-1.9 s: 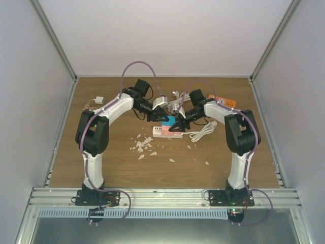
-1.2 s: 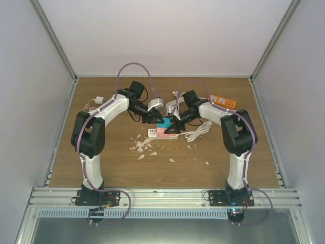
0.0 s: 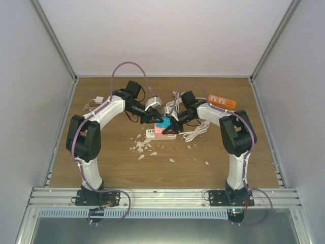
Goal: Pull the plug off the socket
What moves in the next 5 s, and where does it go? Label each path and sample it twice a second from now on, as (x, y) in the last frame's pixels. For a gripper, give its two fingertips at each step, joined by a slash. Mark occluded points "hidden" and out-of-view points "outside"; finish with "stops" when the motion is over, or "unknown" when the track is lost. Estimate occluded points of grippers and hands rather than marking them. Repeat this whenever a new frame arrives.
blue plug adapter: (163, 122) (162, 122) (158, 117) (156, 98) (165, 85) (169, 82) (170, 85) (171, 87) (168, 86) (169, 82) (170, 83)
robot's left gripper: (163, 119)/(163, 122) (162, 120)/(162, 122) (158, 117)/(158, 119) (154, 95)/(154, 97) (163, 80)/(164, 83) (168, 80)/(168, 83) (168, 82)/(168, 85) (168, 84)/(169, 86) (165, 83)/(166, 85) (166, 79)/(167, 82) (167, 80)/(167, 83)
robot's right gripper: (162, 133)/(161, 124) (162, 133)/(161, 124) (164, 128)/(163, 116) (172, 109)/(173, 97) (171, 100)/(170, 89) (170, 100)/(168, 90) (170, 98)/(169, 88) (170, 96)/(169, 87) (172, 98)/(170, 85) (169, 97)/(167, 87) (169, 92)/(167, 83)

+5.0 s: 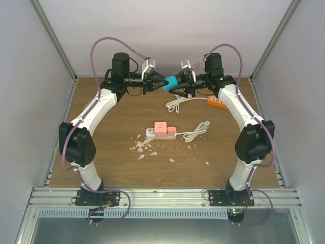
blue plug adapter: (170, 83) (166, 93) (142, 97) (111, 107) (98, 134) (92, 143) (90, 145) (89, 145) (89, 145) hidden hidden
robot's left gripper: (167, 80)/(167, 83) (164, 90)/(164, 93) (139, 94)/(140, 96) (108, 105)/(110, 106) (96, 132)/(98, 133) (89, 142)/(91, 142) (82, 138)/(87, 141) (81, 117)/(90, 124) (127, 102)/(132, 117) (154, 111)/(156, 127) (159, 118)/(159, 133)
robot's right gripper: (169, 91)/(167, 83) (171, 89)/(169, 76) (173, 89)/(173, 73) (174, 100)/(175, 84) (176, 111)/(176, 95) (176, 113)/(177, 97) (177, 116)/(178, 99) (179, 125)/(179, 110) (178, 131)/(177, 119) (174, 134)/(172, 124) (171, 134)/(170, 127)

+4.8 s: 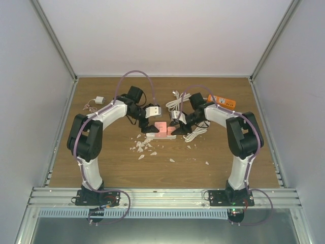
small salmon plug adapter: (172, 131) (172, 130) (171, 130) (171, 130) (171, 126) (173, 122) (181, 104) (187, 85) (191, 79) hidden hidden
robot's left gripper: (158, 116)/(158, 132) (161, 122)/(161, 135) (162, 123)/(162, 132) (161, 124)/(161, 134) (161, 124)/(161, 134) (161, 124)/(161, 133) (161, 105)/(165, 121) (175, 89)/(183, 107) (181, 75)/(191, 91) (186, 76)/(192, 86) (187, 77)/(192, 85)
robot's right gripper: (172, 134)/(170, 126) (171, 133)/(170, 128) (170, 132)/(170, 127) (170, 132)/(170, 128) (170, 131)/(170, 127) (172, 124)/(171, 120) (181, 104)/(182, 100) (187, 85)/(188, 83) (189, 81)/(190, 79) stops

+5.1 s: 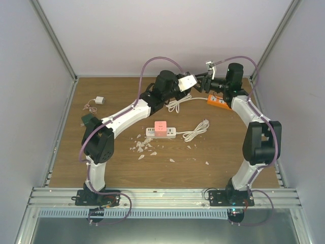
small salmon plug adapter: hidden (150, 86) (140, 90) (122, 96) (115, 101) hidden (114, 102) hidden (114, 102) stops
robot's left gripper: (187, 77)/(191, 85) (164, 84)/(169, 90) (123, 87)/(129, 90) (110, 96)/(116, 98) (112, 102)/(118, 104) (109, 99)/(121, 104) (128, 88)/(136, 100) (155, 113)/(155, 129) (160, 117)/(159, 133) (161, 122)/(160, 134) (158, 123)/(157, 134)
robot's right gripper: (188, 81)/(191, 78) (187, 87)/(194, 79) (188, 94)/(196, 84) (188, 97)/(196, 87) (188, 99)/(196, 89) (188, 103)/(195, 91) (183, 123)/(184, 107) (177, 132)/(176, 117) (175, 139)/(173, 125) (173, 137)/(172, 125) (170, 138)/(168, 127)

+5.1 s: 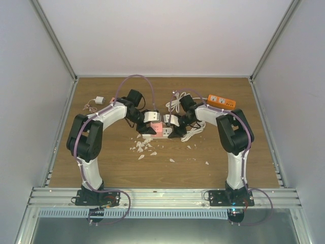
pink cube socket adapter: (156, 129) (153, 130) (152, 131) (150, 130) (150, 127) (150, 129) (131, 118) (112, 120) (106, 122) (109, 121) (109, 121)
white power strip: (157, 133) (153, 134) (152, 135) (151, 134) stops
robot's left gripper: (156, 123)/(155, 133) (152, 124)/(151, 134) (152, 125)/(151, 135) (151, 124)/(150, 135) (150, 122)/(149, 131) (150, 123)/(149, 133) (130, 110)/(131, 121) (111, 114)/(112, 124) (108, 116)/(108, 126) (112, 115)/(114, 129) (115, 109)/(118, 124)
robot's right gripper: (169, 138)/(167, 127) (164, 137)/(162, 126) (161, 139)/(161, 130) (160, 138)/(160, 130) (159, 137)/(159, 129) (159, 137)/(159, 129) (159, 137)/(159, 129) (159, 137)/(159, 129) (159, 137)/(159, 129) (159, 136)/(159, 129) (160, 138)/(160, 126)

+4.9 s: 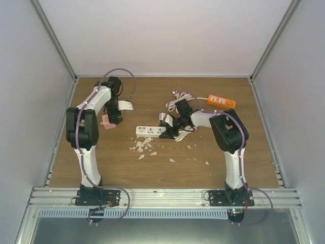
white power strip: (151, 132) (151, 132) (151, 132) (154, 133) (159, 137) (159, 138) (180, 126) (199, 129) (192, 122) stops
robot's left gripper: (115, 109)/(118, 124) (118, 103)/(123, 118) (122, 103)/(128, 117) (122, 107)/(128, 121) (131, 134)/(133, 142) (147, 142)/(150, 148) (176, 130)/(177, 136) (186, 123)/(188, 130) (156, 108)/(161, 115) (149, 107)/(155, 115) (148, 113)/(152, 123)
robot's right gripper: (160, 137)/(160, 126) (163, 135)/(163, 123) (182, 123)/(184, 114) (188, 134)/(188, 127) (189, 148)/(189, 141) (200, 144)/(201, 138) (204, 148)/(205, 143) (200, 159)/(200, 153) (176, 138)/(178, 132) (181, 132)/(178, 119) (181, 137)/(176, 126)

